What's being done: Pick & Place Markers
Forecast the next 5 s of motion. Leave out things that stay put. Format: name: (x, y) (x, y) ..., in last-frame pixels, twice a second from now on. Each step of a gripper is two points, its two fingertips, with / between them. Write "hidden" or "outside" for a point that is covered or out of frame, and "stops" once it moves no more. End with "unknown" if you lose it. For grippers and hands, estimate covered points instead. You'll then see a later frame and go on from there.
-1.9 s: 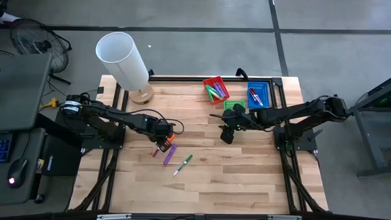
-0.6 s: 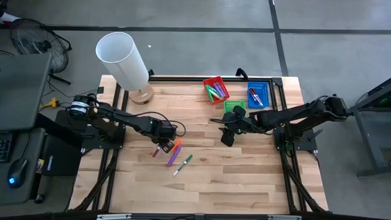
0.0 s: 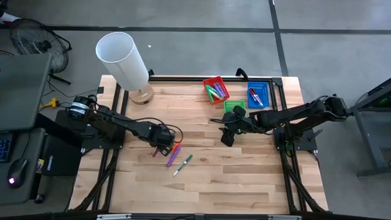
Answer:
dark red marker: (160, 147) (160, 147) (159, 147) (159, 147) (162, 145) (165, 143) hidden (197, 136) stops
robot's left gripper: (155, 146)/(158, 150) (156, 148)/(158, 150) (157, 148)/(158, 149) (158, 147)/(159, 147) (165, 144)/(165, 145) (168, 140)/(169, 140) (188, 138)/(188, 139) (201, 135)/(201, 136) stops
robot's right gripper: (218, 128)/(221, 122) (219, 128)/(221, 122) (219, 127)/(221, 121) (219, 127)/(221, 121) (219, 127)/(222, 121) (219, 123)/(222, 117) (220, 126)/(223, 120) (215, 129)/(216, 123) (211, 134)/(211, 127) (205, 137)/(205, 130) (197, 139)/(197, 132)

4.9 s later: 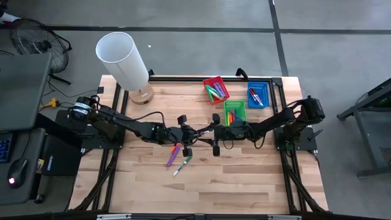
dark red marker: (197, 135) (197, 135) (197, 134) (198, 134) (204, 130) (214, 120) (234, 99) hidden hidden hidden hidden
robot's left gripper: (201, 135)/(201, 135) (200, 135)/(200, 136) (200, 135)/(200, 136) (200, 134)/(201, 137) (195, 131)/(196, 134) (192, 129)/(193, 133) stops
robot's right gripper: (197, 139)/(197, 132) (197, 137)/(197, 132) (197, 135)/(197, 134) (197, 135)/(197, 134) (198, 132)/(198, 131) (203, 122)/(203, 121) (228, 94)/(229, 93) (248, 87)/(249, 87) (251, 83)/(252, 83) (253, 83)/(254, 83) (253, 84)/(256, 83)

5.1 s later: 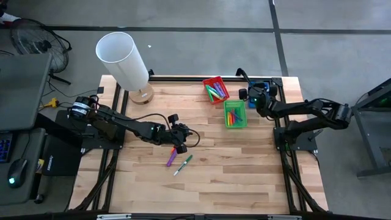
robot's left gripper: (189, 130)/(190, 133) (185, 131)/(187, 134) (182, 142)/(183, 145) (182, 148)/(184, 151) (181, 156)/(183, 159) (180, 157)/(182, 160) (183, 159)/(185, 162) stops
robot's right gripper: (252, 82)/(256, 82) (235, 84)/(238, 83) (227, 96)/(229, 93) (225, 102)/(227, 99) (225, 107)/(227, 104) (224, 114)/(226, 110) (224, 115)/(226, 112) (224, 117)/(226, 114) (224, 121)/(225, 117) (223, 125)/(225, 121) (224, 125)/(225, 122)

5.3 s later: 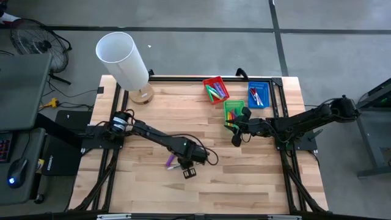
green-capped white marker: (181, 164) hidden hidden hidden hidden hidden hidden hidden hidden hidden (218, 126)
robot's left gripper: (185, 165)/(186, 167) (186, 164)/(187, 165) (194, 152)/(194, 153) (203, 137)/(204, 138) (212, 135)/(212, 136) (218, 134)/(218, 135) (221, 135)/(221, 136) (222, 136)/(222, 137) (222, 135)/(222, 139) (211, 127)/(211, 132) (190, 119)/(191, 124)
robot's right gripper: (224, 126)/(225, 122) (223, 127)/(225, 123) (223, 132)/(224, 128) (218, 133)/(219, 129) (210, 137)/(211, 134) (209, 139)/(210, 135) (210, 138)/(210, 134) (208, 140)/(208, 136) (207, 138)/(207, 137) (207, 136)/(207, 135) (209, 126)/(210, 125)

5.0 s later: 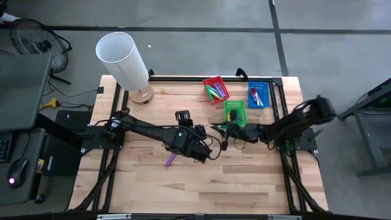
green-capped white marker: (218, 126) hidden hidden hidden hidden hidden hidden (259, 96) stops
robot's left gripper: (190, 119)/(191, 124) (185, 115)/(186, 120) (191, 127)/(191, 132) (191, 127)/(191, 132) (190, 132)/(190, 137) stops
robot's right gripper: (209, 126)/(210, 125) (227, 103)/(228, 102) (241, 90)/(241, 89) (249, 88)/(250, 88) (257, 88)/(258, 88) (260, 97)/(261, 96) (260, 99)/(261, 98) (260, 99)/(262, 98) (261, 91)/(263, 90) (256, 88)/(257, 87) (249, 95)/(251, 94)

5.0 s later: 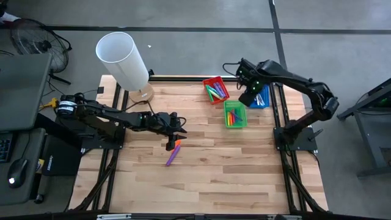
purple marker: (173, 156) (173, 156) (173, 156) (173, 156) (173, 156) (173, 156) (173, 156) (172, 155) (168, 155) (163, 154) (163, 153)
robot's left gripper: (187, 133)/(187, 138) (182, 132)/(182, 136) (175, 131)/(177, 135) (169, 139)/(171, 143) (171, 140)/(173, 144) (175, 135)/(177, 139) (178, 136)/(182, 141) (176, 138)/(180, 145) (171, 137)/(175, 144) (172, 136)/(172, 144) (171, 137)/(169, 145)
robot's right gripper: (249, 95)/(251, 94) (245, 102)/(246, 100) (236, 108)/(237, 106) (232, 115)/(233, 113) (232, 125)/(233, 123) (229, 128)/(230, 126) stops

